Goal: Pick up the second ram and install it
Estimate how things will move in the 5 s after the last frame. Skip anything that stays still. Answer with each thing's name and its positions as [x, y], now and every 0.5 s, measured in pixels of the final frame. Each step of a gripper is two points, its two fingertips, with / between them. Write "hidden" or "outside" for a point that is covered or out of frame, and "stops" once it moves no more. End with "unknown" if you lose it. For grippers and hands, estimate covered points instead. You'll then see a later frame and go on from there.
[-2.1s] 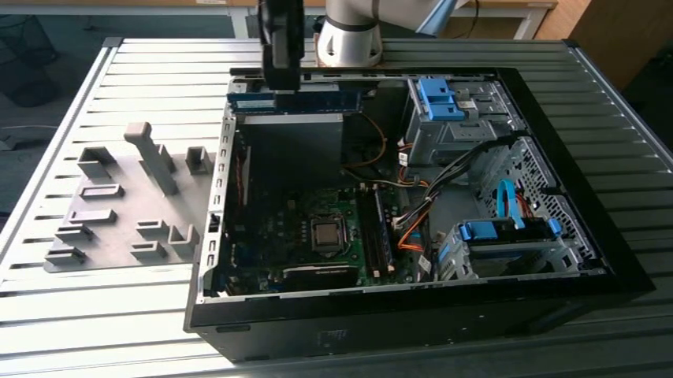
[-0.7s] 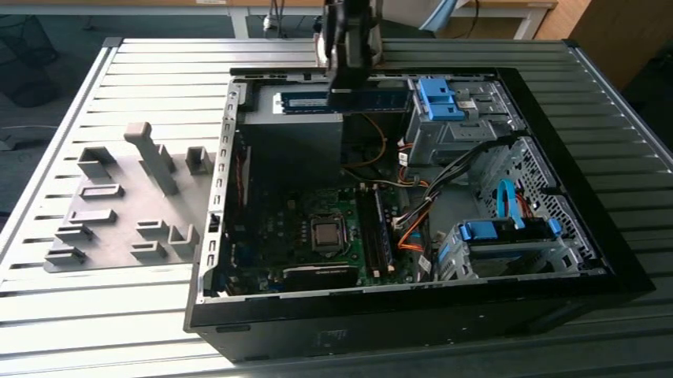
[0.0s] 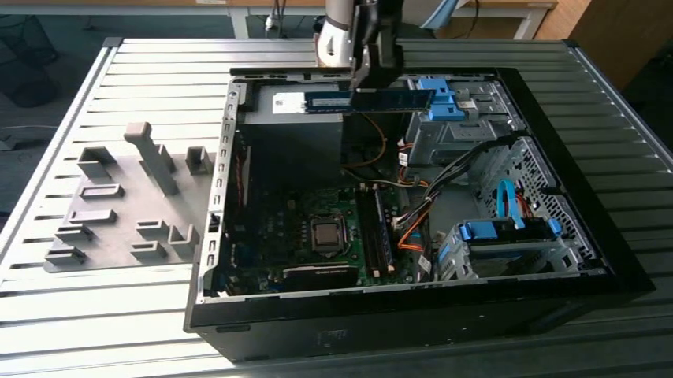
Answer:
blue RAM stick: [370, 101] [379, 101] [384, 101] stops
gripper: [357, 116]/[357, 119] [371, 116]/[371, 118] stops

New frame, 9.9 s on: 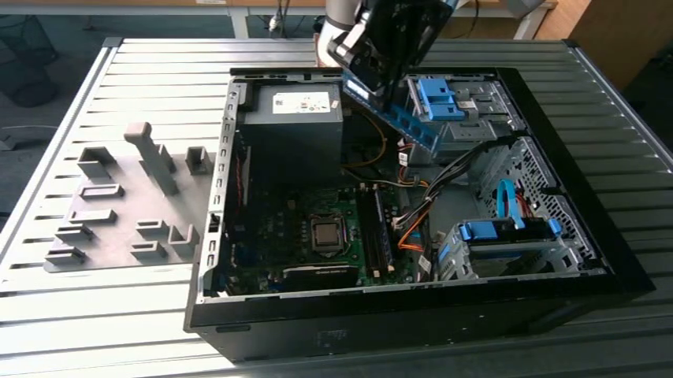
blue RAM stick: [388, 109] [388, 111] [387, 112] [387, 114] [387, 115] [387, 117] [387, 119] stops

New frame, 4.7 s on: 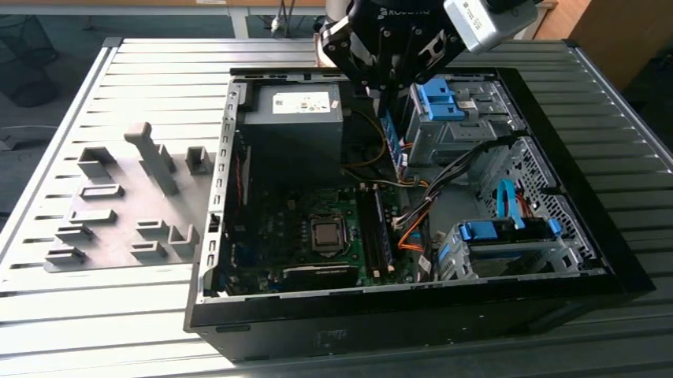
blue RAM stick: [386, 121] [385, 124] [384, 129] [383, 133] [382, 135] [381, 136] [380, 141] [379, 148] [379, 154] stops
gripper: [384, 126]/[381, 127] [383, 130]/[380, 130] [382, 136]/[379, 136] [381, 140]/[378, 140] [382, 140]/[378, 140] [378, 141]/[375, 141] [378, 144]/[374, 144] [377, 150]/[373, 150] [375, 155]/[372, 155] stops

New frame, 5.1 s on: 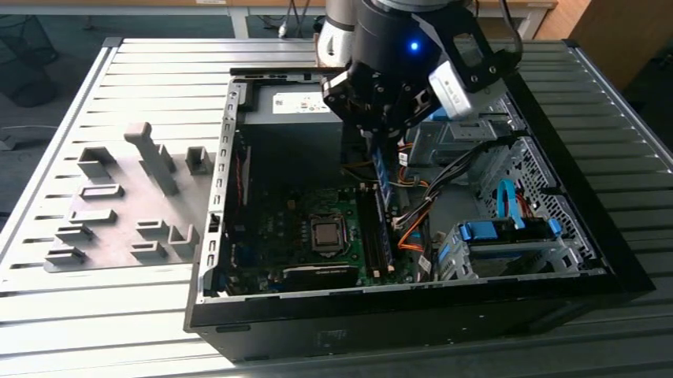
blue RAM stick: [379, 160] [378, 165] [377, 168] [377, 168] [377, 171] [377, 180] [377, 186] [376, 192] [376, 195] [375, 199] [375, 202]
gripper: [376, 160]/[373, 161] [375, 165]/[372, 166] [375, 169]/[372, 169] [375, 169]/[372, 169] [375, 171]/[372, 171] [376, 179]/[372, 179] [375, 184]/[372, 184] [374, 188]/[371, 188] [373, 192]/[370, 192] stops

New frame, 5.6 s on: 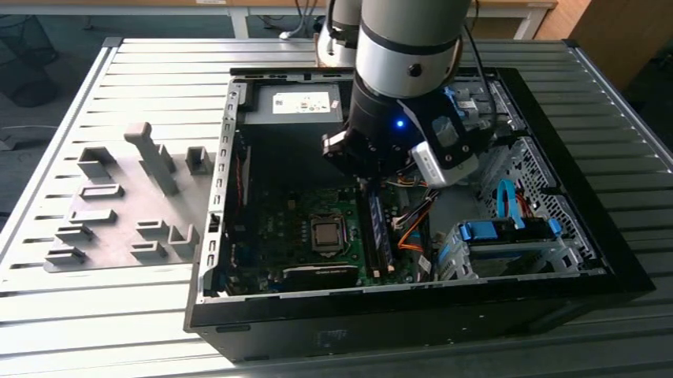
blue RAM stick: [374, 206] [374, 210] [373, 214] [373, 218] [372, 221] [372, 223] [372, 226] stops
gripper: [372, 201]/[369, 201] [372, 204]/[369, 205] [372, 208]/[369, 208] [371, 212]/[368, 212] [371, 215]/[368, 215] [371, 215]/[368, 215] [372, 218]/[369, 218] stops

